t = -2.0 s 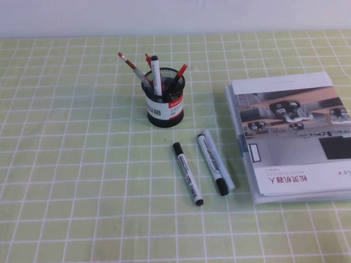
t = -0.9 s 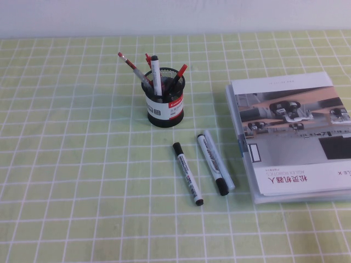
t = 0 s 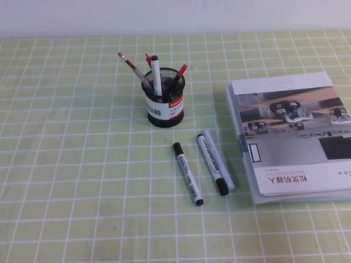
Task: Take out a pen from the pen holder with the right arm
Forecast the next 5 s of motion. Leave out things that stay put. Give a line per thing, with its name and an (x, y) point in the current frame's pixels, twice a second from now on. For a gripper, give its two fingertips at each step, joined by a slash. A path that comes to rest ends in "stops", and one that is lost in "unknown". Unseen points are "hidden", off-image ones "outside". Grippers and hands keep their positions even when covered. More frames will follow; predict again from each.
black robot gripper: outside (329, 181)/(330, 172) (216, 168)/(219, 155) (185, 154)/(191, 132) (180, 118)/(185, 102) (199, 98)/(198, 84) (196, 84)/(191, 68) (180, 79)/(174, 61) (174, 79)/(167, 60) (174, 80)/(167, 61) (177, 77)/(171, 59)

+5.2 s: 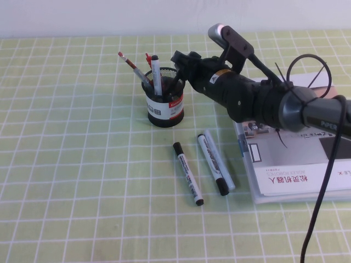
red and black pen: (171, 88) (171, 88) (170, 88) (169, 85) (169, 76) (175, 51) (194, 102) (214, 153) (217, 172) (208, 170) (203, 170)
black robot gripper: (179, 76)/(172, 58) (176, 78)/(169, 60) (177, 74)/(170, 57) (178, 68)/(170, 56) (177, 54)/(167, 46) (181, 23)/(166, 16) (192, 72)/(174, 63) (204, 120)/(181, 110) (203, 140)/(179, 130) (193, 140)/(169, 131) (191, 135)/(166, 126)

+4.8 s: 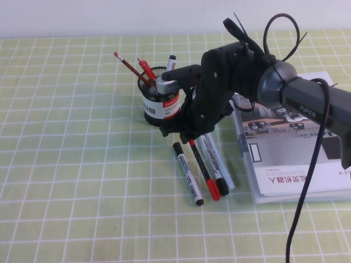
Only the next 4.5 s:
black robot gripper: (188, 140)/(163, 132) (195, 127)/(170, 116) (239, 137)/(223, 127) (314, 186)/(305, 158) outside outside outside outside outside outside

